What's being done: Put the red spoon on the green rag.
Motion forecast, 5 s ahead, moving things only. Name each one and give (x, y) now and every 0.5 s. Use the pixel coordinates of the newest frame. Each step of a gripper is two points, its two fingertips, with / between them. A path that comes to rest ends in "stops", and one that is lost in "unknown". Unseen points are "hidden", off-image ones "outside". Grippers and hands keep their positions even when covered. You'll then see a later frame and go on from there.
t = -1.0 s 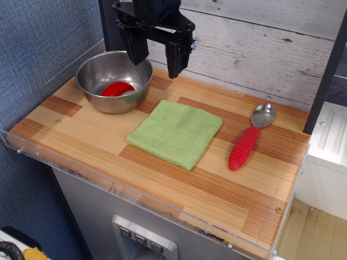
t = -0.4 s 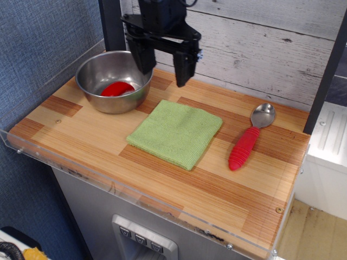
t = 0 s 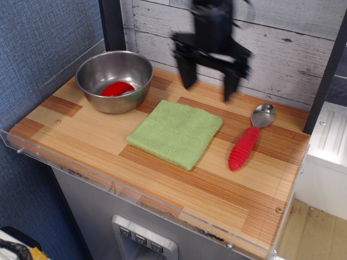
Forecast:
spoon with red handle: (251, 137) (251, 137) (251, 137) (251, 137) (248, 134) (246, 115) (218, 105) (184, 116) (177, 123) (169, 128) (168, 132)
black robot gripper: (188, 88)/(227, 101) (229, 120)/(268, 137) (221, 134)/(259, 151) (220, 145)/(256, 161) (227, 149)/(249, 159) (226, 130)/(249, 139) (196, 121)/(218, 129) (160, 130)/(181, 139) (155, 135)/(174, 144) (148, 140)/(167, 149) (142, 141)/(171, 151)

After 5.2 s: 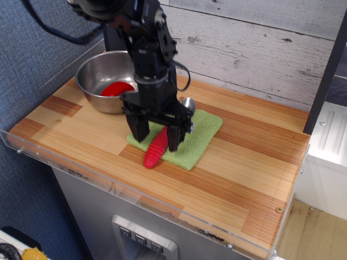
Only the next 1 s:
black robot gripper: (139, 141)/(173, 151) (145, 116)/(183, 129) (146, 107)/(186, 121)

